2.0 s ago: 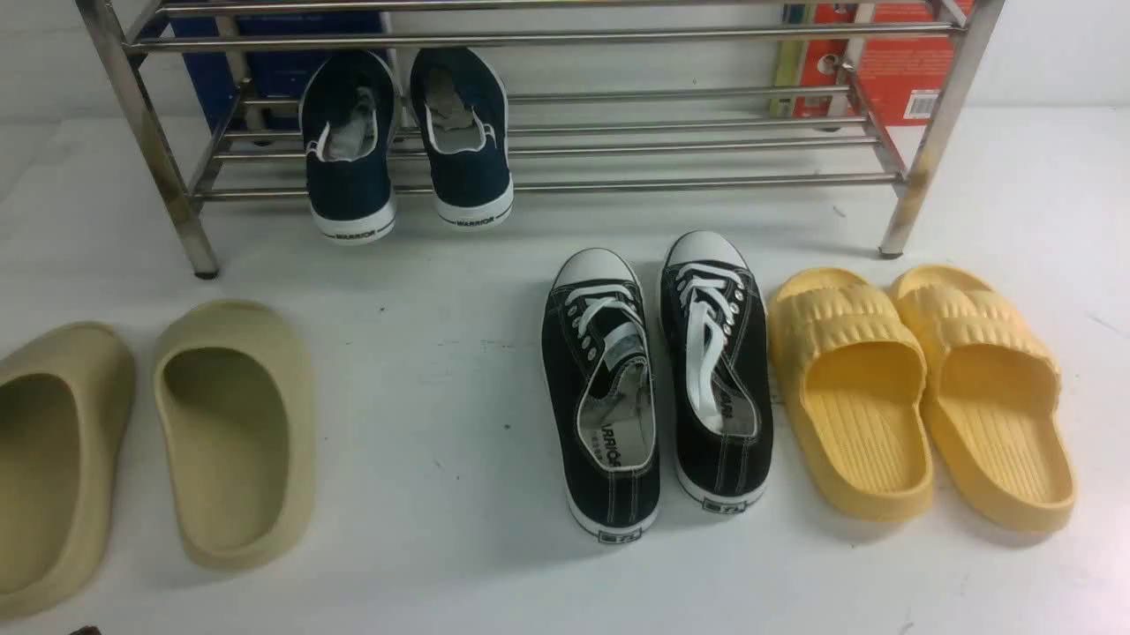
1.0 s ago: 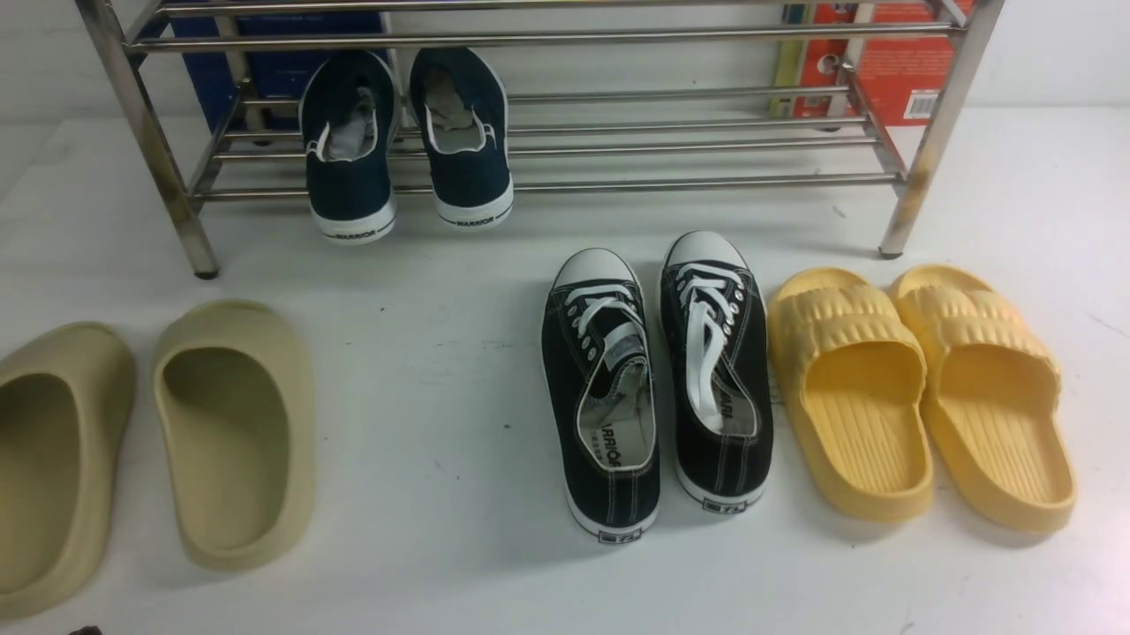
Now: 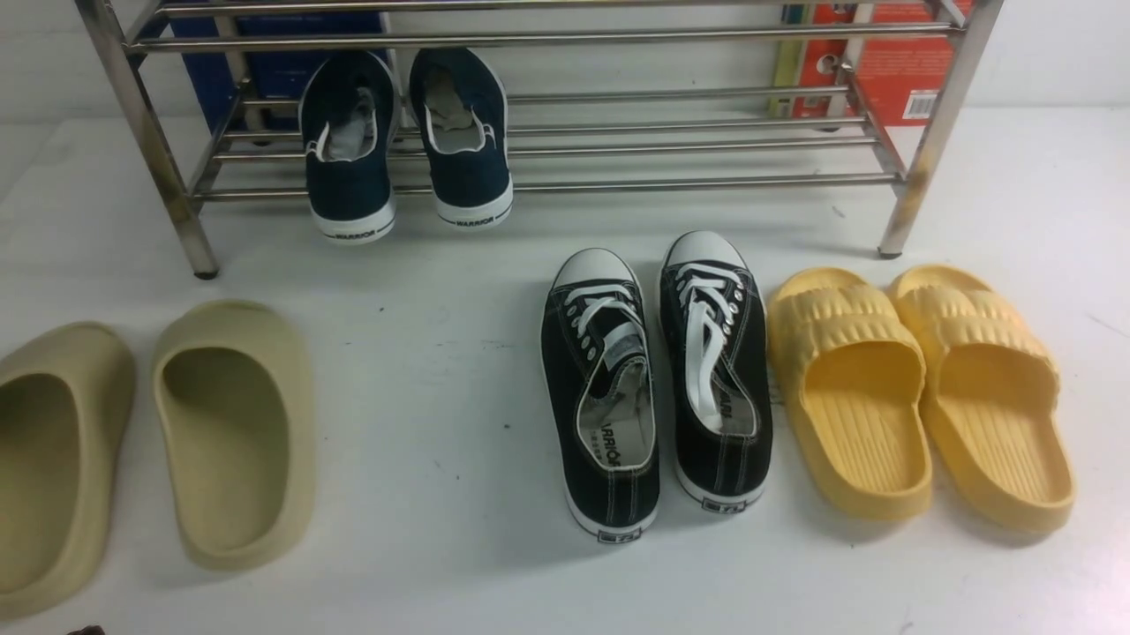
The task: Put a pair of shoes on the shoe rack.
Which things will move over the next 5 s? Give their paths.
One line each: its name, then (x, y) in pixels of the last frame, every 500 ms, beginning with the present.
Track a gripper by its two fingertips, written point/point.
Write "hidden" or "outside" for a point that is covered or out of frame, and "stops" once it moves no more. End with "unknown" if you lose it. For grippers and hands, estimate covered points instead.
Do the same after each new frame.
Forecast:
black lace-up sneaker: (717, 374) (717, 374) (717, 374) (717, 374) (720, 375) (735, 378) (782, 316) (808, 219) (788, 170) (778, 152) (781, 134)
robot's right gripper: outside (886, 406)/(889, 404) (724, 412)/(786, 384) (679, 428)/(730, 409) (684, 447)/(715, 435) (685, 454)/(693, 451) (760, 374)/(766, 372) (767, 274)/(773, 272) (752, 215)/(757, 214) (743, 204)/(748, 202) (746, 179)/(751, 177)

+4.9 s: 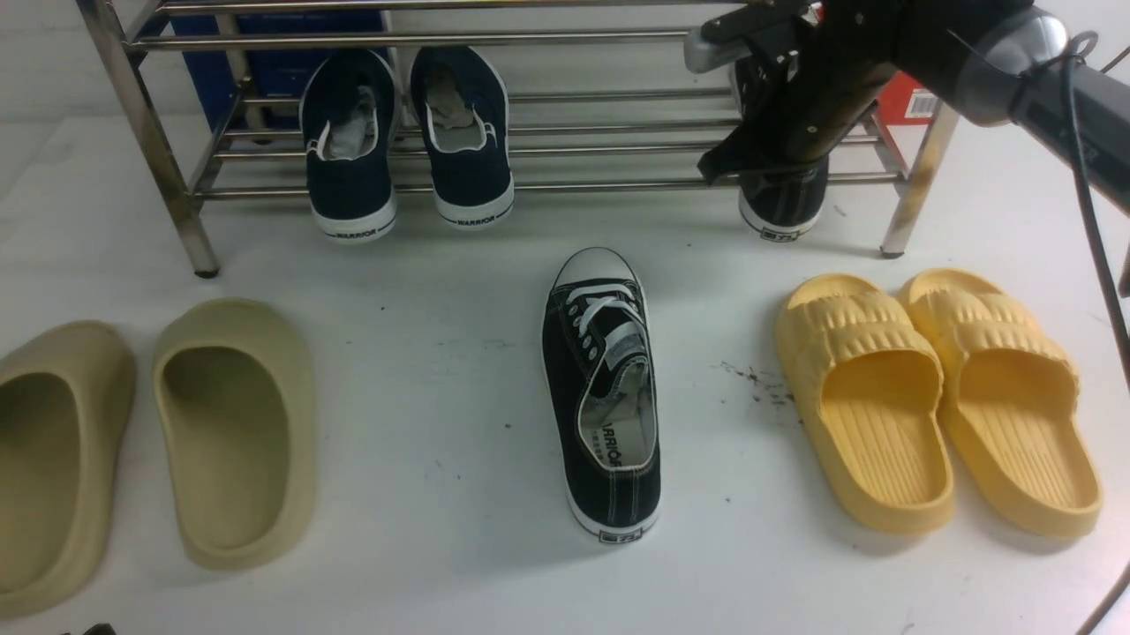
robot's right gripper: (747, 182)/(752, 180) (750, 168)/(759, 163) (752, 166)/(779, 151) (762, 163)/(765, 161) (763, 162)/(774, 155) (760, 119)/(815, 95) (841, 138)/(842, 138) (830, 261)/(833, 260) (816, 220)/(819, 220) (824, 206)/(829, 206) (814, 313)/(819, 312)

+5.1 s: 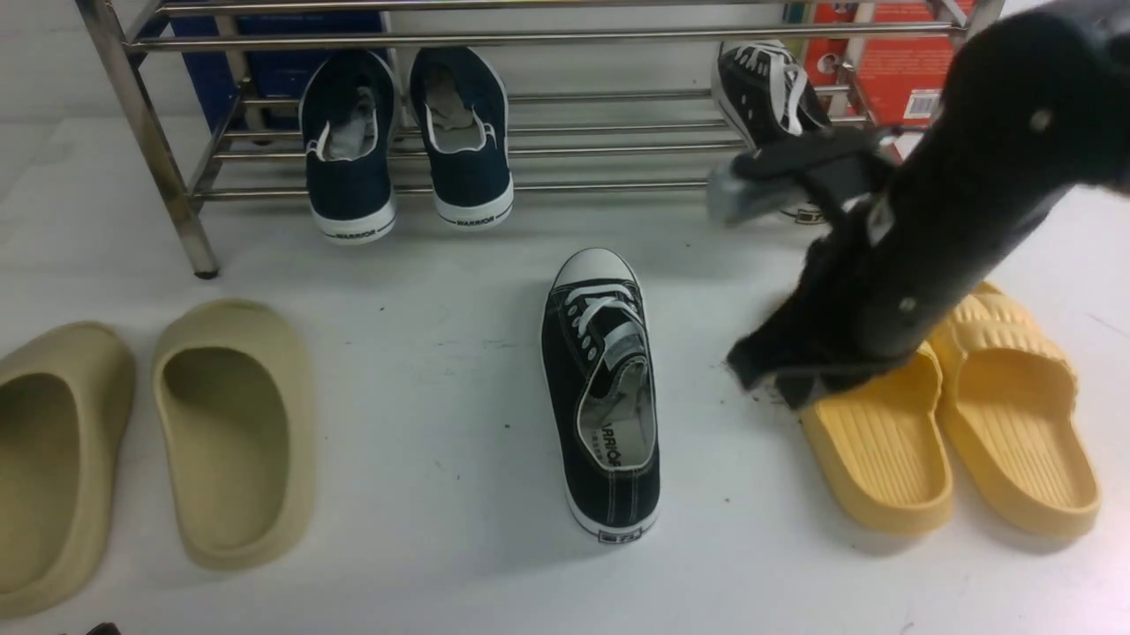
black lace-up sneaker: (602, 395) (604, 395) (605, 395) (620, 364) (671, 242) (664, 178) (655, 148) (649, 132) (654, 141) stops
robot's right gripper: (785, 387)/(795, 383) (625, 423)/(692, 401) (638, 404)/(658, 400) (664, 375)/(667, 374) (711, 236)/(715, 237) (701, 169)/(704, 170) (690, 147)/(693, 148) (684, 119)/(687, 120) (694, 134)/(699, 136) (688, 108)/(721, 118) (693, 180)/(718, 177)

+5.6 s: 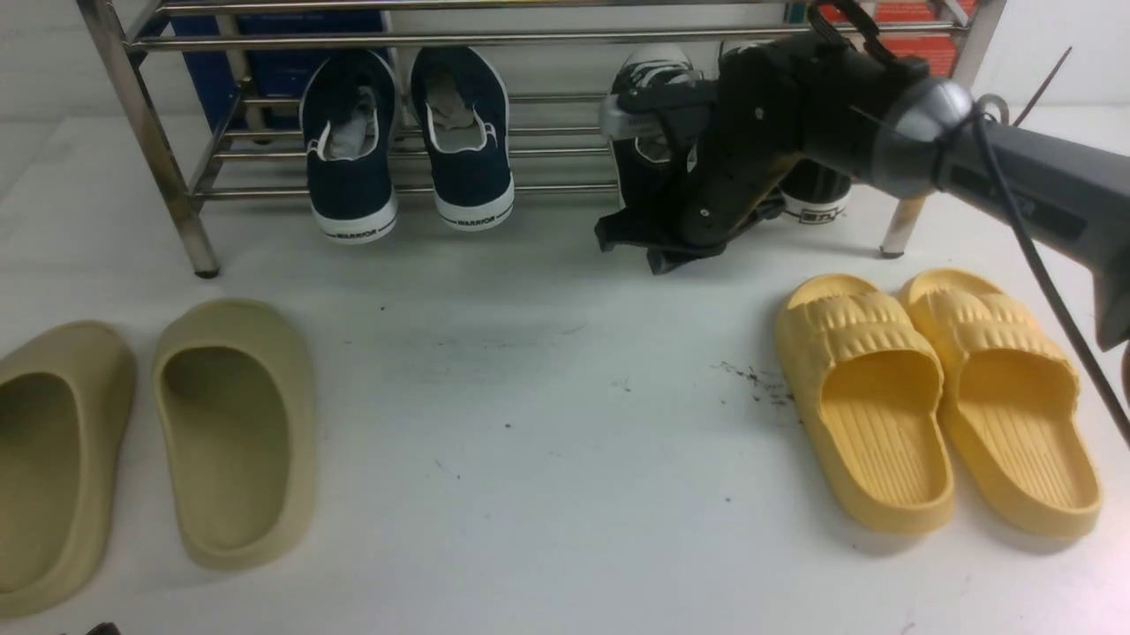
robot's right gripper: (655, 262)/(655, 262) (643, 246)/(644, 246) (650, 222)/(652, 222) (676, 225)/(679, 224) (847, 277)/(851, 276) (964, 261)/(965, 261) outside outside stops

